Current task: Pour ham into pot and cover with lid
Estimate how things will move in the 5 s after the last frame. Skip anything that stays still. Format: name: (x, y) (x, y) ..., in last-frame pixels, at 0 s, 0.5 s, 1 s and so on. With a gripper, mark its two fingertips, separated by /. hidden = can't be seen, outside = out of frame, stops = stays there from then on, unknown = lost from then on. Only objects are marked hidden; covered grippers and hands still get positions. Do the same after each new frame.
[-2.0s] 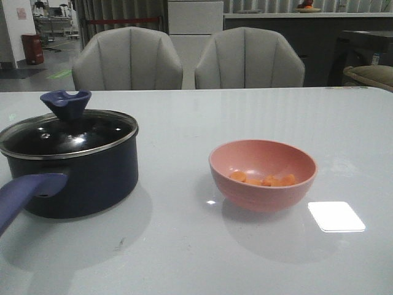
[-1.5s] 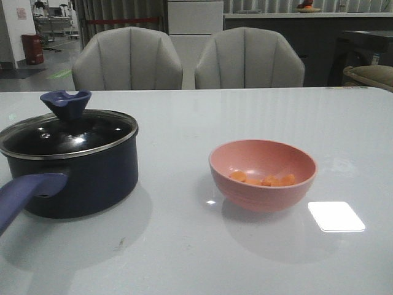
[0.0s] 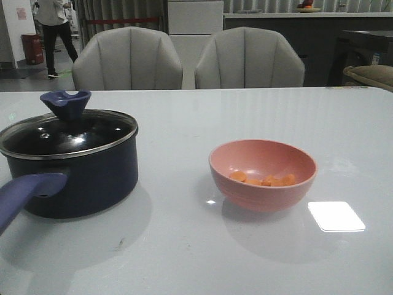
glass lid with blue knob: (68, 129) (68, 129) (68, 129) (68, 129) (68, 128) (69, 105) (20, 74) hidden hidden hidden hidden
robot's left gripper: outside outside (23, 78)/(77, 70) (86, 119)/(134, 118) (99, 146)/(145, 145) (110, 140)/(142, 139) (45, 93)/(80, 96) outside outside outside outside

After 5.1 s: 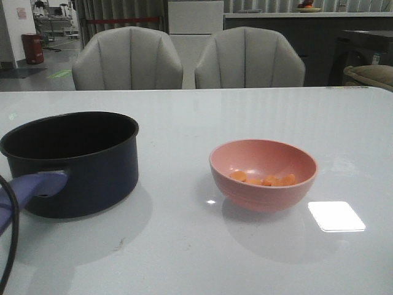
pink bowl: (263, 175) (263, 175) (263, 175) (263, 175) (263, 175) (263, 175) (263, 173) (247, 136) (169, 71) (78, 47) (59, 57)
orange ham slices: (263, 181) (263, 181) (263, 181) (263, 181) (263, 181) (263, 181) (262, 178) (245, 142) (168, 85) (84, 77) (69, 95)
robot's right gripper: outside outside outside outside outside (365, 81)/outside (298, 136)/(327, 143) (291, 129)/(303, 132) (209, 34)/(221, 34) outside outside

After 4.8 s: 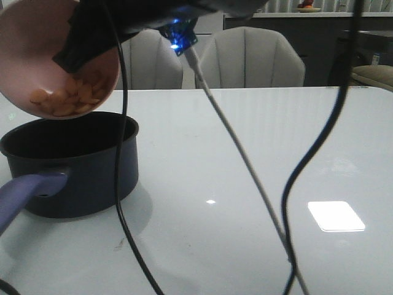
pink bowl: (56, 58) (63, 55) (70, 52) (154, 73) (238, 94) (283, 132) (280, 165) stops
robot's right gripper: outside outside outside outside (263, 35)/(274, 35) (310, 116)/(321, 117) (301, 131)/(324, 133) outside outside stops

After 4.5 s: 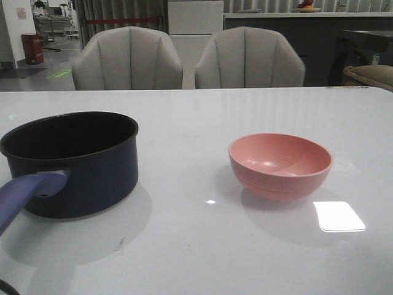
glass lid with blue knob: hidden hidden hidden hidden hidden hidden hidden (1, 84) (16, 93) (38, 109) (61, 124)
robot's left gripper: outside outside outside outside outside outside outside outside (84, 116)/(115, 115) (105, 145)/(135, 147) (105, 151)/(139, 153)

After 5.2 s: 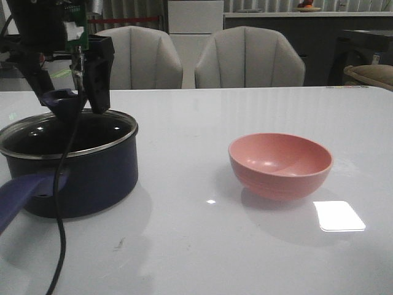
robot's left gripper: (106, 145)/(144, 147) (104, 86)/(144, 85) (40, 41)/(90, 33) outside outside outside outside stops

